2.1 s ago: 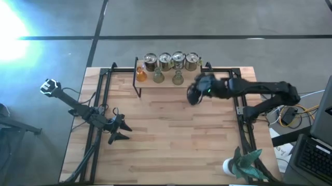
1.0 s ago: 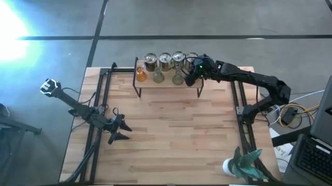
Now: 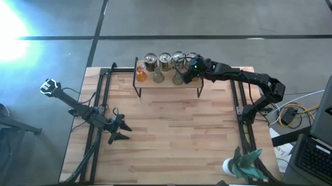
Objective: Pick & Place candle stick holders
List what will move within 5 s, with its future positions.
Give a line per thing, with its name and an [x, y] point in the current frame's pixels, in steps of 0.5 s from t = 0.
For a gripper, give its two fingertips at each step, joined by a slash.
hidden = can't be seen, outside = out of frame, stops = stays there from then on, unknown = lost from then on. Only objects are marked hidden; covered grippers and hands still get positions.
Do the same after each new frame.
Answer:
robot's right gripper: [189, 70]/[192, 68] [190, 69]/[193, 68] [189, 70]/[194, 67] [189, 70]/[194, 67] [187, 70]/[195, 66] [185, 66]/[195, 61] [192, 63]/[202, 57] [202, 80]/[202, 72] [199, 109]/[198, 101] [209, 115]/[208, 108] [216, 114]/[215, 109]

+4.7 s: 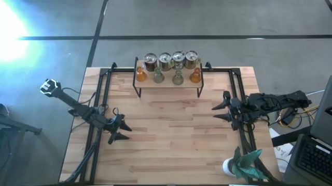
robot's left gripper: [132, 131]/[130, 139] [132, 131]/[130, 139] [132, 131]/[130, 139] [132, 131]/[130, 139] [132, 131]/[129, 138] [133, 120]/[130, 129] [133, 109]/[132, 119] stops

